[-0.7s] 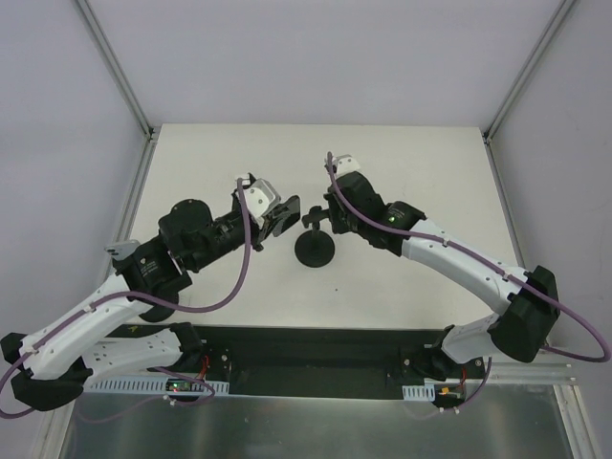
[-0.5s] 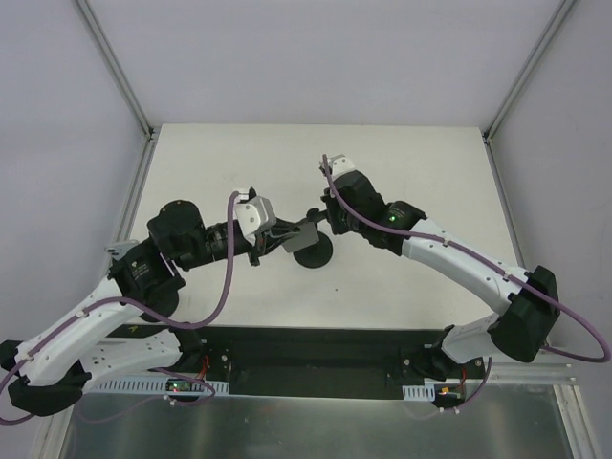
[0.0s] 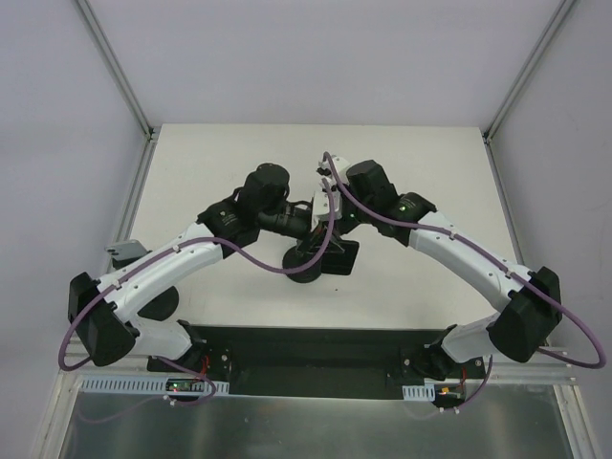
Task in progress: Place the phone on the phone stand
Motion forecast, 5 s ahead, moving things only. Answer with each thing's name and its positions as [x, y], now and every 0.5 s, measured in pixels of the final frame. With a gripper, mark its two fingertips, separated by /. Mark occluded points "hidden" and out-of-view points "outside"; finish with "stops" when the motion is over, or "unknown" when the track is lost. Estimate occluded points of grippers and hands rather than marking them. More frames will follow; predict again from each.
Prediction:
dark phone: [336, 256] [333, 245] [329, 243] [328, 244] [323, 240] [314, 236] [301, 225] [292, 215] hidden [240, 218] hidden
black round-base phone stand: [304, 255] [303, 257] [302, 261] [300, 265] [303, 263] [311, 255] [306, 246] [277, 243] [248, 248] [242, 251] [240, 253]
robot's left gripper: [346, 246]/[346, 247] [339, 229]/[339, 231] [332, 229]/[332, 230] [330, 232]/[330, 233] [322, 227]/[322, 228] [309, 210]/[310, 211] [301, 214]/[302, 215] [266, 199]/[268, 200] [238, 210]/[240, 210] [221, 219]/[251, 212] [172, 218]/[205, 211]
robot's right gripper: [323, 222]/[324, 222] [321, 225]/[321, 225] [320, 228]/[320, 227] [318, 233]/[318, 233] [321, 229]/[321, 229] [331, 217]/[332, 217] [321, 223]/[322, 223] [323, 240]/[349, 226] [272, 267]/[294, 242] [238, 262]/[260, 236] [228, 230]/[246, 219]

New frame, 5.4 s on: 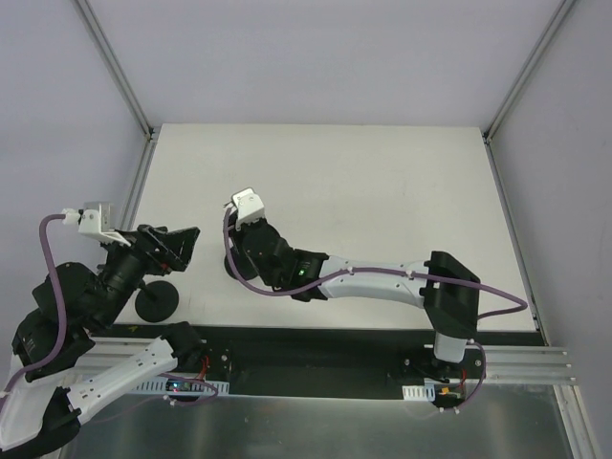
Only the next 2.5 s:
dark phone: hidden [207, 232] [186, 244] [175, 258] [175, 258] hidden
black round-base phone stand: [240, 253] [222, 263] [202, 277] [196, 291] stops
robot's left gripper: [167, 225]/[197, 227] [167, 226]/[197, 232] [164, 229]/[193, 246] [166, 229]/[195, 247] [173, 226]/[204, 244] [222, 216]/[254, 229]
robot's right gripper: [232, 219]/[241, 214] [212, 228]/[213, 227] [188, 241]/[189, 240] [180, 263]/[185, 249] [211, 266]/[228, 233] [333, 189]/[371, 186]

